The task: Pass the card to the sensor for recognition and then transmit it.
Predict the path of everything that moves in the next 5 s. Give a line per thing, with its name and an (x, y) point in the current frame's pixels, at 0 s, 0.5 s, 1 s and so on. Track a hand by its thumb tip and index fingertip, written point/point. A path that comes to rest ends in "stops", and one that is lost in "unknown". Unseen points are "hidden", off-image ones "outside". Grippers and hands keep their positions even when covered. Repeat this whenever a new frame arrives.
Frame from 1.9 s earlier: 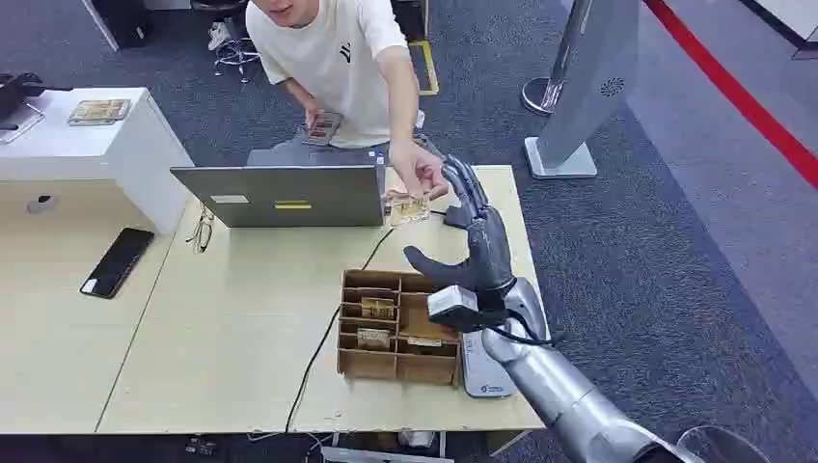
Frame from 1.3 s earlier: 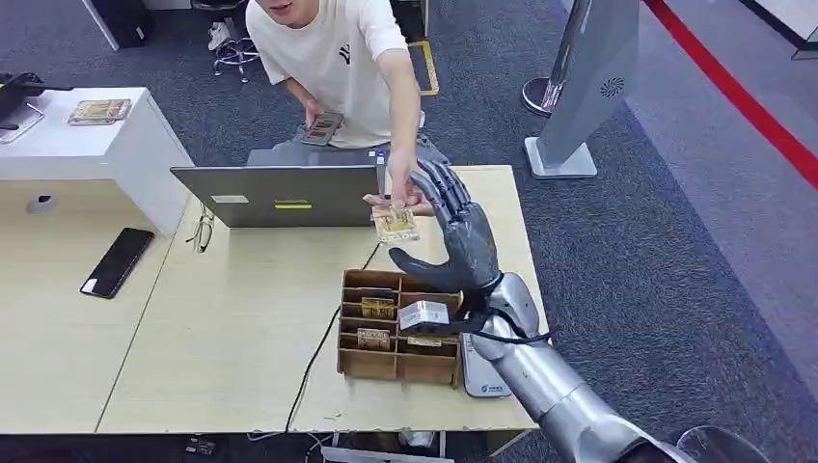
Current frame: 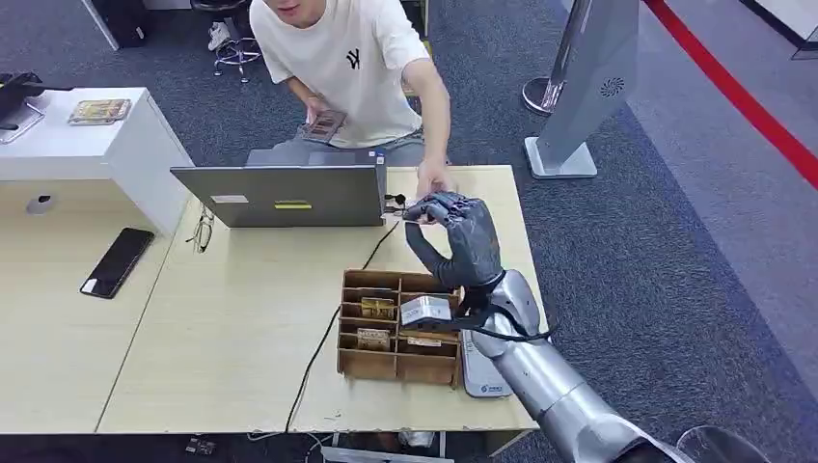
yellow printed card: (414, 220) (431, 214) (463, 219) (476, 221) (485, 240) (493, 258) (499, 273) (505, 292) (508, 309) (507, 328) (501, 347)
light blue smartphone: (325, 125) (317, 109) (314, 90) (309, 49) (304, 35) stops
robot hand: (410, 224)/(406, 214) (437, 216)/(436, 206) (474, 223)/(472, 211) (485, 223)/(484, 210) (492, 237)/(492, 225) (498, 254)/(498, 241) (505, 267)/(503, 255) (511, 282)/(509, 271) (514, 297)/(513, 285) (513, 316)/(511, 304) (506, 334)/(504, 322)
human hand on the left: (323, 111)/(313, 127) (321, 97)/(335, 113) (321, 79)/(337, 90) (309, 53)/(338, 55) (300, 45)/(335, 43) stops
human hand on the right: (419, 198)/(424, 219) (423, 141)/(431, 153) (408, 157)/(417, 165) (410, 144)/(418, 153) (430, 180)/(435, 195) (450, 200)/(458, 218) (452, 194)/(464, 204) (450, 192)/(463, 198) (450, 191)/(463, 197) (451, 191)/(463, 196) (451, 194)/(468, 203)

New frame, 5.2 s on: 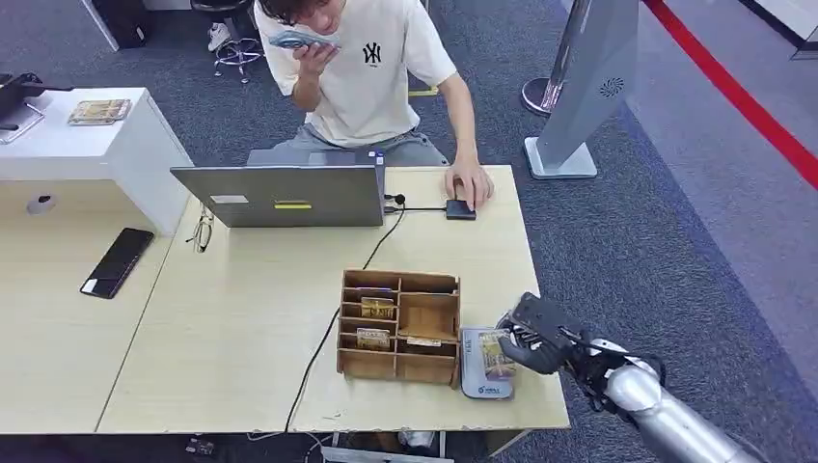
yellow printed card: (497, 354) (488, 353) (479, 352) (476, 352) (477, 354) (470, 353) (470, 352) (477, 350) (486, 349) stops
light blue smartphone: (303, 40) (304, 38) (305, 37) (303, 36) (309, 91) (320, 107) stops
robot hand: (502, 340)/(500, 327) (493, 339)/(490, 326) (483, 338)/(481, 325) (482, 340)/(478, 327) (482, 343)/(479, 329) (477, 341)/(474, 328) (476, 339)/(474, 326) (483, 337)/(480, 324) (490, 335)/(488, 322) stops
human hand on the left: (298, 51)/(335, 47) (298, 50)/(336, 47) (298, 49)/(336, 46) (296, 48)/(333, 45) (317, 73)/(331, 95) (327, 90)/(343, 110) stops

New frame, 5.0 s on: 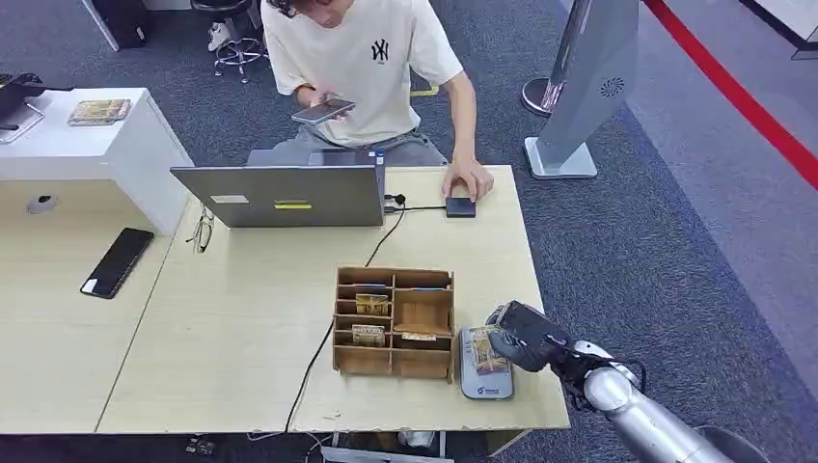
light blue smartphone: (323, 110) (322, 111) (321, 111) (316, 95) (309, 69) (296, 31) stops
human hand on the left: (329, 95)/(345, 115) (324, 97)/(345, 115) (322, 97)/(343, 116) (321, 83)/(340, 99) (319, 59)/(336, 72) (290, 42)/(326, 40) stops

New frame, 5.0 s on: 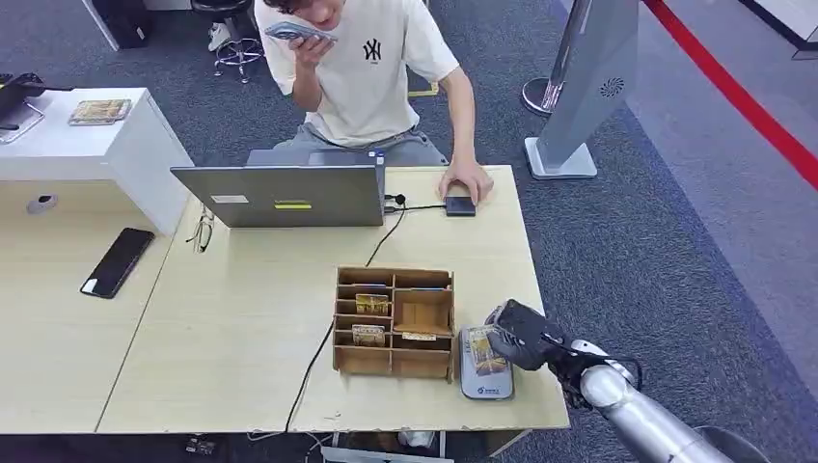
yellow printed card: (487, 350) (487, 350) (487, 350) (487, 350) (486, 349) (478, 338) (459, 302) (444, 273) (417, 246) (376, 198) (352, 176)
light blue smartphone: (300, 31) (302, 36) (315, 50) (322, 72) (321, 113) (313, 138) (312, 142) (300, 148) stops
robot hand: (489, 335)/(487, 322) (489, 335)/(487, 322) (489, 335)/(487, 322) (489, 335)/(487, 322) (488, 334)/(486, 322) (481, 325)/(479, 312) (466, 291)/(463, 278) (451, 263)/(448, 251) (426, 237)/(422, 224) (385, 191)/(380, 178) (359, 170)/(355, 157)
human hand on the left: (293, 43)/(330, 41) (294, 47)/(331, 45) (319, 40)/(343, 56) (322, 63)/(342, 78) (315, 109)/(324, 120) (309, 130)/(307, 145) (308, 133)/(304, 146) (301, 136)/(291, 148) stops
human hand on the right: (442, 196)/(474, 202) (442, 193)/(467, 194) (442, 196)/(465, 196) (442, 195)/(464, 197) (442, 194)/(465, 197) (441, 192)/(465, 196) (441, 187)/(466, 189) (441, 187)/(470, 191) (444, 188)/(472, 195) (447, 184)/(473, 197) (424, 158)/(445, 179)

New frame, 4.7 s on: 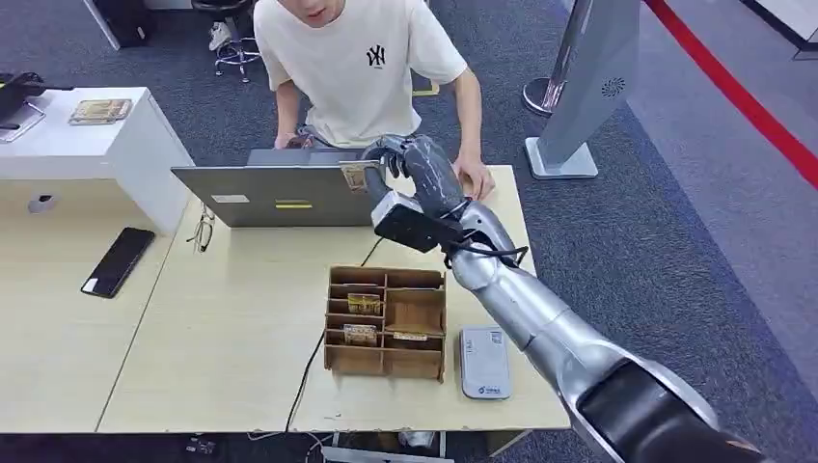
yellow printed card: (362, 176) (345, 175) (374, 176) (403, 177) (432, 178) stops
light blue smartphone: (300, 143) (299, 143) (299, 145) (300, 147) (300, 148) (314, 147) (335, 143) (353, 139) (354, 138) (351, 135) (349, 132)
robot hand: (369, 170)/(364, 159) (353, 170)/(349, 156) (349, 192)/(353, 152) (345, 214)/(357, 148) (341, 235)/(360, 143) (370, 243)/(373, 205) (378, 269)/(376, 252) (369, 299)/(362, 261) (389, 276)/(387, 270) (403, 276)/(401, 263) (418, 276)/(414, 257)
human hand on the left: (298, 136)/(288, 148) (295, 137)/(286, 148) (295, 138)/(286, 150) (295, 139)/(286, 151) (295, 141)/(286, 152) (307, 138)/(301, 151) (327, 132)/(323, 147) (343, 134)/(339, 146) (344, 130)/(340, 145) stops
human hand on the right: (451, 183)/(474, 197) (405, 142)/(426, 168) (411, 153)/(429, 170) (417, 163)/(432, 172) (423, 174)/(436, 174) (411, 168)/(421, 172) (397, 162)/(410, 170) stops

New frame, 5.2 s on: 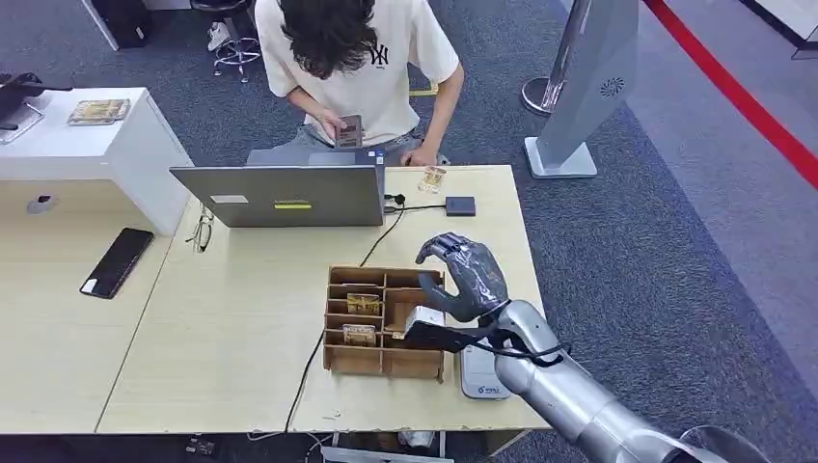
robot hand: (421, 275)/(418, 261) (423, 279)/(419, 265) (412, 292)/(408, 271) (409, 292)/(408, 285) (412, 295)/(410, 287) (413, 301)/(405, 272) (409, 302)/(403, 280) (409, 295)/(406, 283) (409, 288)/(408, 280) (409, 281)/(408, 274) (409, 275)/(408, 268)

